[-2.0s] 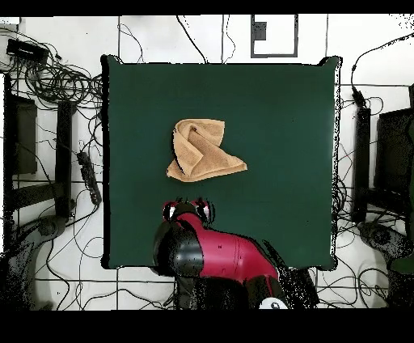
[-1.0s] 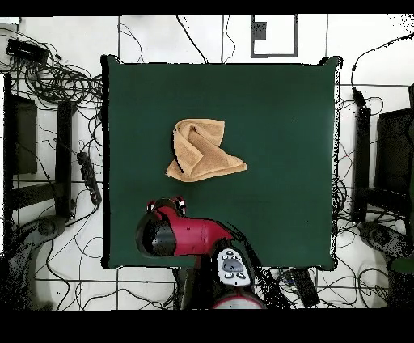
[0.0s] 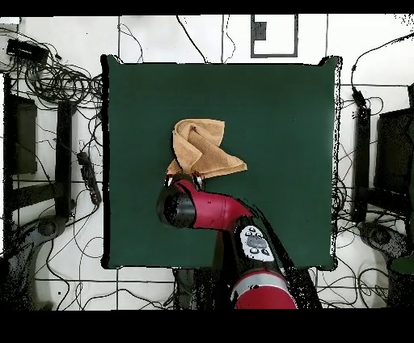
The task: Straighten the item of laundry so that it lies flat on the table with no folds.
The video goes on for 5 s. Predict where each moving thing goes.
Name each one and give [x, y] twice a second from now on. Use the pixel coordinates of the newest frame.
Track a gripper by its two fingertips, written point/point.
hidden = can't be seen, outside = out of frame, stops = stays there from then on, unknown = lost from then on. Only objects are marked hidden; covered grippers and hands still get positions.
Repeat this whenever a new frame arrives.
tan towel: [201, 151] [201, 151] [201, 150] [201, 149] [201, 149] [193, 157] [201, 168] [205, 178] [204, 186] stops
gripper: [182, 172]/[194, 172] [184, 167]/[196, 167] [188, 167]/[191, 167] [189, 167]/[190, 167] [189, 165]/[189, 165] [191, 171]/[192, 171] [203, 184]/[204, 184] [206, 194]/[207, 194] [205, 204]/[206, 204] stops

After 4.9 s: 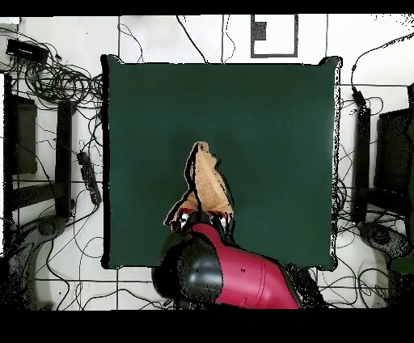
tan towel: [203, 190] [210, 186] [236, 183] [235, 182] stops
gripper: [205, 206]/[206, 206] [213, 202]/[213, 202] [244, 199]/[245, 199] [239, 203]/[253, 206] [233, 205]/[247, 208] [226, 204]/[239, 206] [216, 195]/[230, 196] [218, 184]/[231, 184] [222, 180]/[235, 180] [222, 179]/[235, 180] [217, 179]/[229, 179]

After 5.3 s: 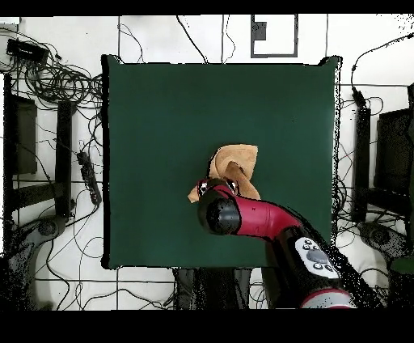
tan towel: [232, 183] [232, 183] [231, 183] [227, 182] [210, 179] [200, 185] [218, 172] [226, 161] [235, 150] [240, 141] [236, 137]
gripper: [210, 178]/[223, 178] [216, 178]/[216, 178] [216, 178]/[216, 178] [211, 179]/[211, 179] [196, 188]/[196, 188] [190, 196]/[190, 196] [216, 182]/[216, 182] [231, 168]/[231, 168] [241, 157]/[241, 157] [240, 146]/[240, 146] [235, 146]/[235, 146]

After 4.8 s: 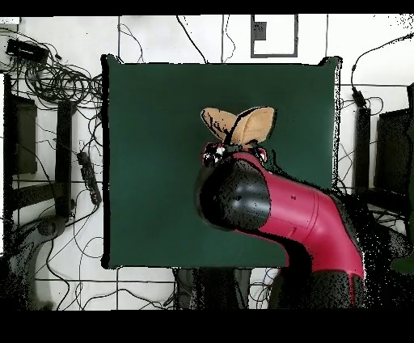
tan towel: [239, 138] [233, 137] [231, 135] [223, 149] [202, 162] [178, 170] [168, 172] [161, 173] stops
gripper: [239, 146]/[239, 146] [232, 146]/[232, 146] [225, 151]/[225, 151] [212, 163]/[212, 163] [175, 180]/[175, 180] [149, 186]/[149, 186] [142, 180]/[156, 183] [144, 177]/[158, 180] [146, 175]/[161, 179] [163, 161]/[177, 166] [173, 147]/[186, 152]

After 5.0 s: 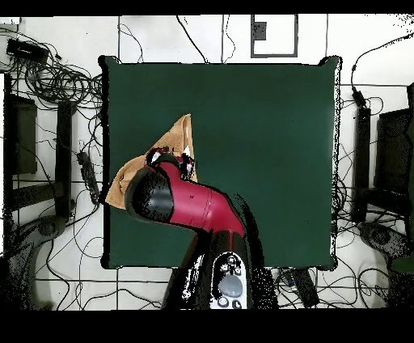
gripper: [173, 147]/[186, 152] [176, 136]/[190, 141] [177, 138]/[190, 143] [171, 144]/[184, 148] [168, 151]/[181, 156] [168, 155]/[180, 159] [177, 164]/[190, 169] [185, 171]/[197, 176] [190, 172]/[202, 177] [185, 177]/[196, 182] [177, 185]/[188, 189]

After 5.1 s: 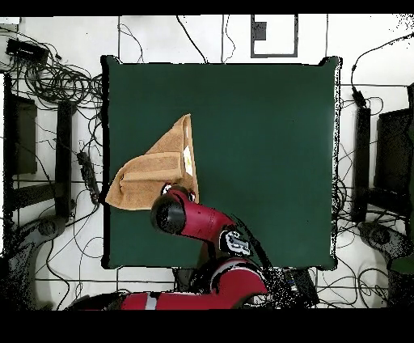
tan towel: [160, 173] [160, 173] [160, 173] [162, 174] [169, 177] [222, 186] [240, 188] stops
gripper: [177, 184]/[188, 189] [177, 184]/[188, 189] [184, 187]/[184, 187] [183, 187]/[183, 187] [193, 189]/[193, 189] [244, 197]/[244, 197] [264, 203]/[264, 203] [252, 194]/[264, 201] [249, 190]/[261, 196] [241, 179]/[254, 184] [229, 170]/[243, 174]

